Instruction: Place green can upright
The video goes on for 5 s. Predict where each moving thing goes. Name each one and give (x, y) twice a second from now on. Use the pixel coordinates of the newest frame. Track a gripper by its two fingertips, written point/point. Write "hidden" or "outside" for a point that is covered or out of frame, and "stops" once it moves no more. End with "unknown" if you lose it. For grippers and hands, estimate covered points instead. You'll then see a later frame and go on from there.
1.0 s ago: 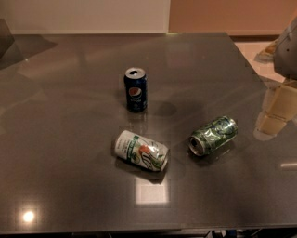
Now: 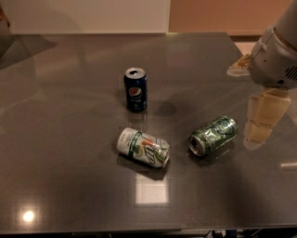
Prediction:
green soda can: (213, 136) (213, 136) (213, 136) (213, 136) (212, 135) (212, 134) (213, 131) (211, 118) (209, 106) (210, 100) (211, 96)
robot gripper: (251, 146)/(228, 73) (241, 161)/(207, 91) (236, 168)/(197, 102) (229, 168)/(192, 112) (219, 160)/(192, 121) (211, 152)/(192, 126) (209, 146)/(193, 122) (206, 131)/(193, 107) (201, 116)/(194, 92) (200, 105)/(199, 84) (200, 98)/(206, 78)

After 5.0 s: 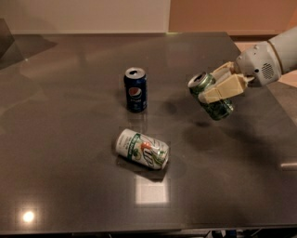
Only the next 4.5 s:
green soda can: (211, 96) (217, 94) (219, 95) (219, 96) (220, 97) (220, 100) (220, 102) (218, 103) (217, 105) (218, 107)
robot gripper: (200, 98)/(206, 78) (207, 94)/(215, 77) (210, 95)/(219, 78) (211, 97)/(222, 80) (213, 98)/(223, 82) (213, 99)/(224, 85) (213, 101)/(223, 86) (212, 104)/(222, 88) (210, 107)/(220, 90) (220, 128)/(223, 80)

